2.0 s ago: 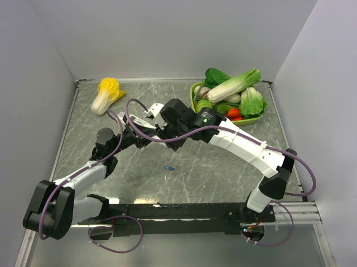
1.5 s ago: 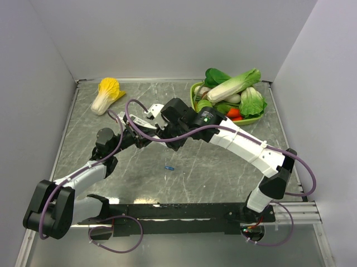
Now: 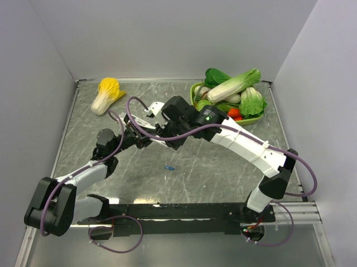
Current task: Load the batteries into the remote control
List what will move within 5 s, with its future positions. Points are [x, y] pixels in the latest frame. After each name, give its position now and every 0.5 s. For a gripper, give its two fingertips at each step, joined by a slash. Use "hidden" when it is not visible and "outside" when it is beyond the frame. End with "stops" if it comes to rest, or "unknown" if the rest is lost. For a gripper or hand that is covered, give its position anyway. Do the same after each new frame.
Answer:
robot's right gripper: [168, 144]/[172, 138] [168, 143]/[172, 137] [168, 144]/[173, 138] [169, 145]/[173, 138] [167, 146]/[173, 136] [178, 161]/[178, 142] [172, 156]/[169, 140] [170, 157]/[166, 142] [171, 157]/[168, 144] [172, 155]/[169, 144] [171, 152]/[169, 145]

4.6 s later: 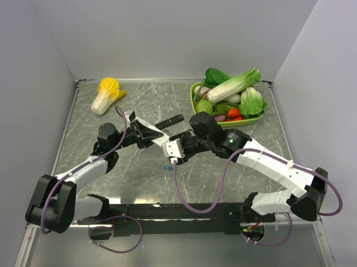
robot's left gripper: [163, 136]/[163, 134] [164, 138]/[164, 136] [164, 137]/[164, 135] [162, 136]/[162, 133] [161, 135]/[161, 132] [159, 132]/[159, 130] [159, 130]/[159, 128] [159, 130]/[159, 128] [159, 131]/[159, 129] [160, 135]/[159, 133] [159, 134]/[159, 132]
robot's right gripper: [172, 154]/[169, 143] [171, 152]/[169, 146] [171, 151]/[170, 147] [170, 148]/[169, 147] [171, 147]/[170, 146] [167, 145]/[166, 144] [166, 144]/[166, 143] [166, 146]/[165, 143] [165, 149]/[164, 145] [167, 154]/[164, 148] [168, 156]/[164, 146]

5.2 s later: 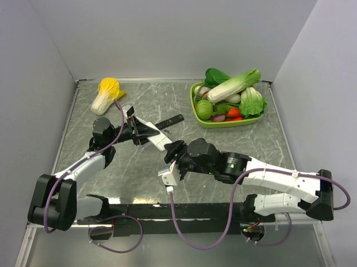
white remote control with battery compartment: [156, 136] [154, 136] [152, 135] [150, 133] stops
small white battery cover: [165, 145] [163, 142] [162, 139] [161, 137] [160, 136] [161, 136] [162, 137] [165, 135] stops
robot's left gripper: [159, 134]/[159, 132] [159, 133]/[158, 131] [153, 132]/[152, 130] [149, 130]/[149, 128] stops
robot's right gripper: [168, 157]/[164, 146] [164, 149]/[165, 133] [169, 128]/[182, 123] [164, 137]/[175, 137] [161, 136]/[170, 137] [163, 136]/[167, 136] [164, 134]/[165, 134] [170, 132]/[170, 133] [169, 129]/[170, 129] stops

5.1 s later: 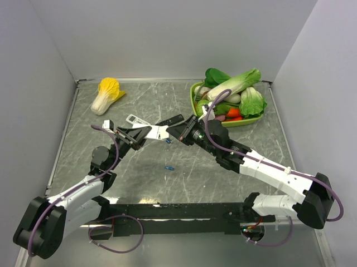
white remote control with battery compartment: [151, 131] [151, 131] [151, 131] [151, 132] [149, 131] [146, 131] [141, 142] [139, 157] [142, 159] [143, 161] [143, 165]
small white battery cover: [164, 132] [164, 132] [164, 132] [164, 133] hidden [147, 155] [142, 150] stops
robot's left gripper: [151, 128]/[150, 127] [151, 127]/[150, 126] [151, 127]/[150, 126] [152, 128]/[151, 127] [151, 128]/[150, 126] [149, 126]/[148, 125] [138, 132]/[139, 131] [137, 153]/[139, 152] [141, 158]/[142, 156] [141, 162]/[144, 157] [138, 168]/[144, 153]
robot's right gripper: [168, 129]/[169, 129] [169, 129]/[169, 129] [168, 130]/[169, 130] [169, 131]/[170, 133] [169, 133]/[171, 134] [171, 138]/[174, 139] [173, 140]/[185, 139] [174, 152]/[185, 149] [179, 159]/[189, 154] [184, 165]/[193, 157] [186, 168]/[195, 160]

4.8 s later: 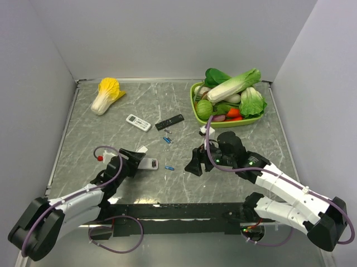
small white battery cover: [142, 150] [142, 150] [142, 150] [142, 150] [143, 150] [146, 151] [153, 146] [160, 142] [166, 138] [169, 131] [171, 131]
robot's left gripper: [139, 165]/[144, 154] [138, 172]/[143, 155] [130, 184]/[137, 166] [124, 153]/[136, 144] [133, 147]/[141, 146] [143, 149]/[146, 149] [148, 151]/[148, 151] [156, 141]/[156, 141] [163, 139]/[163, 139] [167, 132]/[167, 132] [168, 133]/[168, 133]
robot's right gripper: [185, 168]/[194, 160] [187, 170]/[196, 162] [189, 172]/[198, 164] [187, 171]/[196, 163] [185, 173]/[194, 165] [183, 171]/[192, 164] [181, 169]/[191, 162] [169, 159]/[177, 150] [167, 142]/[174, 140] [171, 140]/[177, 138] [173, 134]/[177, 133]

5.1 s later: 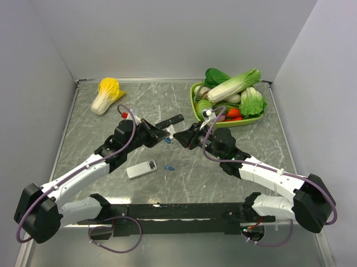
small white battery cover: [171, 131] [172, 134] [174, 133] hidden hidden hidden [170, 138] [172, 144] [173, 149] stops
robot's left gripper: [168, 133]/[168, 133] [164, 137]/[171, 130] [166, 129]/[172, 121] [170, 133]/[175, 128] [172, 132]/[173, 131] [169, 131]/[169, 131] [168, 137]/[168, 137] [172, 145]/[172, 145] [173, 149]/[173, 149] stops
robot's right gripper: [174, 134]/[176, 133] [177, 135]/[177, 135] [179, 135]/[179, 135] [178, 135]/[178, 135] [176, 135]/[176, 135] [167, 149]/[178, 135] [180, 160]/[185, 137] [180, 163]/[181, 139] [177, 160]/[177, 139] [176, 160]/[175, 142] [176, 159]/[174, 142]

